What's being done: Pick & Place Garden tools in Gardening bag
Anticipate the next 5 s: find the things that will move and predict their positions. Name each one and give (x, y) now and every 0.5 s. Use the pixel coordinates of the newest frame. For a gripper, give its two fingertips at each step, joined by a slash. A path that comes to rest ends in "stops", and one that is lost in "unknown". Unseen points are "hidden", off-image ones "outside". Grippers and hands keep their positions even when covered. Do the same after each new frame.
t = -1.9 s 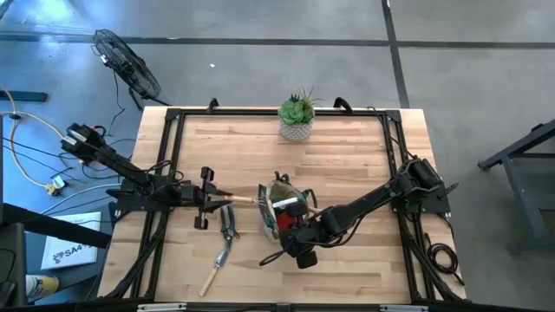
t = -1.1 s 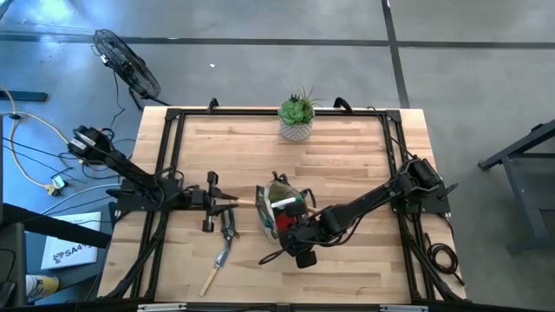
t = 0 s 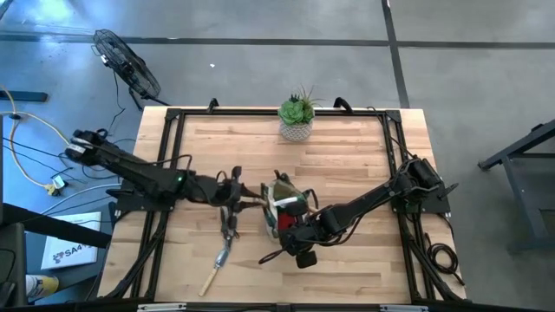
robot's left gripper: (263, 198)/(262, 203) (268, 197)/(267, 201) (269, 197)/(268, 204) (272, 192)/(269, 207) (270, 189)/(266, 204) (266, 187)/(262, 202) (266, 187)/(261, 203) (266, 188)/(261, 203) (245, 192)/(237, 208) (228, 206)/(225, 221) (224, 213)/(228, 224)
robot's right gripper: (288, 237)/(288, 237) (288, 237)/(288, 236) (288, 236)/(288, 236) (288, 236)/(288, 236) (287, 236)/(287, 236) (287, 242)/(285, 232) (288, 247)/(285, 230) (288, 244)/(286, 226) (299, 256)/(295, 236) (313, 276)/(307, 255) (313, 269)/(308, 249)

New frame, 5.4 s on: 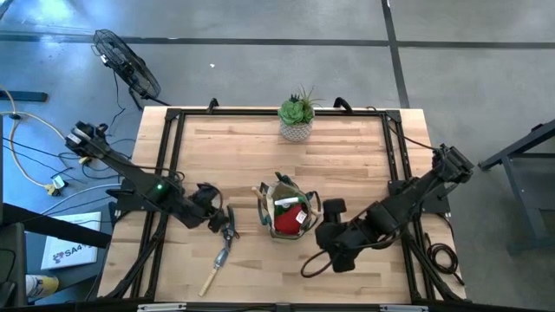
pruning shears: (228, 227) (228, 227) (228, 227) (228, 227) (228, 227) (228, 227) (226, 228) (219, 227) (224, 218) stops
robot's left gripper: (223, 213)/(231, 220) (211, 218)/(222, 221) (208, 214)/(220, 218) (216, 213)/(228, 216) (215, 217)/(228, 220) (213, 217)/(225, 220) (213, 218)/(219, 220) (215, 215)/(217, 216) (237, 203)/(239, 205) (232, 207)/(234, 209) (226, 209)/(228, 211)
robot's right gripper: (321, 247)/(319, 228) (327, 236)/(324, 219) (329, 237)/(328, 219) (326, 237)/(325, 220) (328, 241)/(327, 224) (331, 247)/(329, 229) (331, 246)/(329, 228) (330, 246)/(328, 229) (330, 245)/(329, 227) (339, 219)/(341, 202) (325, 235)/(321, 219)

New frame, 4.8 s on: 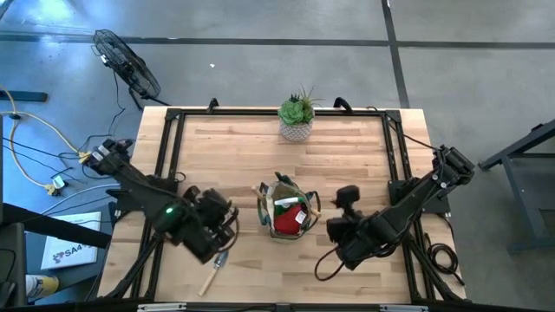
gardening tote bag: (288, 210) (288, 210) (287, 210) (287, 210) (282, 210) (275, 205) (268, 200) (262, 196) stops
wooden-handled hand rake: (263, 199) (263, 199) (263, 199) (263, 199) (262, 193) (258, 186) (254, 180) (250, 175) (247, 176) stops
pruning shears: (222, 216) (228, 218) (228, 218) (228, 218) (240, 215) (239, 212) (238, 209) stops
robot's left gripper: (226, 208)/(227, 210) (226, 209)/(228, 211) (227, 209)/(228, 211) (227, 208)/(229, 210) (240, 207)/(241, 209) (239, 201)/(241, 203) (239, 199)/(241, 201) (238, 197)/(239, 199) (238, 197)/(240, 199) (242, 199)/(244, 201) (242, 192)/(244, 193)
robot's right gripper: (333, 215)/(332, 199) (318, 236)/(312, 221) (314, 234)/(307, 220) (310, 228)/(306, 222) (300, 228)/(300, 228) (294, 236)/(294, 236) (280, 238)/(280, 237) (267, 211)/(267, 211) (276, 213)/(276, 213) (265, 216)/(265, 215) (263, 214)/(263, 214)

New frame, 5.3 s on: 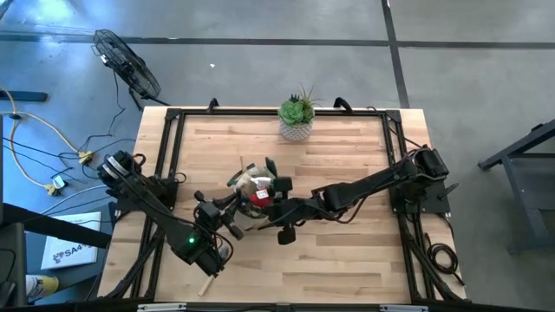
gardening tote bag: (258, 197) (258, 198) (257, 204) (260, 209) (264, 213) (268, 216) stops
wooden-handled hand rake: (245, 172) (244, 173) (240, 181) (241, 191) (244, 197) (249, 197) stops
pruning shears: (242, 205) (243, 207) (245, 216) (249, 225) (253, 233) (257, 238) stops
robot's left gripper: (240, 193)/(242, 194) (238, 195)/(242, 198) (240, 200)/(247, 208) (243, 203)/(250, 212) (243, 203)/(250, 212) (243, 204)/(250, 212) (243, 204)/(250, 212) (244, 205)/(251, 214) (246, 216)/(252, 226) (224, 248)/(229, 254) (222, 268)/(228, 272)
robot's right gripper: (263, 211)/(262, 211) (262, 210)/(262, 209) (263, 210)/(263, 210) (270, 219)/(270, 218) (280, 227)/(280, 226) (285, 239)/(283, 234) (285, 243)/(282, 224) (287, 242)/(284, 221) (306, 247)/(301, 224) (320, 245)/(314, 223) (325, 247)/(317, 225)

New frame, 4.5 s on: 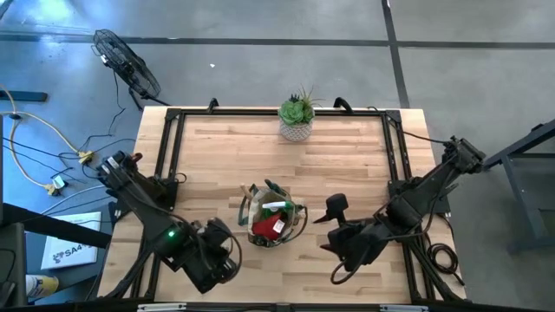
wooden-handled narrow trowel: hidden hidden (214, 271) (214, 271) (214, 271) (214, 271) (214, 271) (216, 271) (212, 270) (207, 263) (206, 259)
robot's left gripper: (224, 248)/(229, 254) (222, 268)/(228, 272) (216, 274)/(227, 282) (204, 284)/(218, 291) (199, 283)/(213, 289) (195, 282)/(208, 290) (199, 285)/(212, 293) (204, 287)/(208, 289) (203, 287)/(206, 290) (189, 278)/(192, 281) (188, 276)/(191, 279)
robot's right gripper: (320, 245)/(314, 223) (325, 247)/(317, 225) (332, 256)/(322, 234) (340, 264)/(329, 243) (341, 266)/(330, 245) (342, 267)/(330, 246) (342, 267)/(330, 246) (341, 268)/(329, 247) (343, 268)/(332, 247) (337, 252)/(328, 232) (303, 213)/(305, 192)

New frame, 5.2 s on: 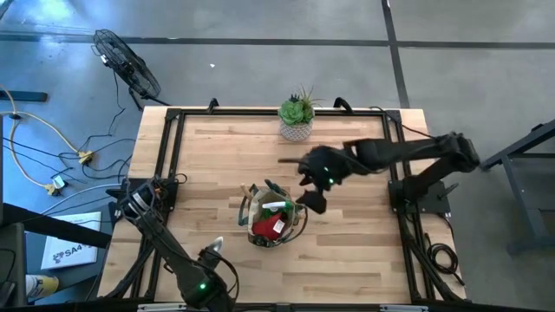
gardening tote bag: (271, 217) (272, 217) (273, 216) (274, 215) (277, 213) (281, 216) (289, 235) (289, 247) (290, 250) stops
wooden-handled hand rake: (250, 197) (250, 197) (250, 197) (250, 197) (255, 195) (265, 193) (291, 204) (300, 215) (302, 220) (303, 224) (304, 226)
pruning shears: (260, 240) (261, 240) (262, 240) (264, 238) (267, 236) (266, 236) (265, 240) (262, 243) (263, 246) (264, 249) (265, 250)
wooden-handled narrow trowel: (207, 258) (209, 257) (211, 257) (212, 257) (215, 257) (219, 258) (212, 264) (213, 264) (217, 262) (221, 260) (223, 258)
robot's left gripper: (189, 275)/(192, 278) (190, 274)/(194, 276) (193, 272)/(196, 274) (195, 275)/(199, 278) (196, 271)/(199, 274) (199, 268)/(202, 272) (194, 272)/(196, 276) (195, 272)/(197, 276) (200, 274)/(202, 278) (207, 269)/(209, 272) (208, 269)/(210, 272)
robot's right gripper: (297, 205)/(300, 188) (286, 207)/(289, 191) (288, 201)/(292, 184) (290, 199)/(294, 186) (296, 193)/(296, 193) (302, 202)/(302, 202) (312, 235)/(312, 235) (306, 258)/(306, 258) (307, 266)/(308, 264) (309, 279)/(314, 268) (315, 271)/(320, 260)

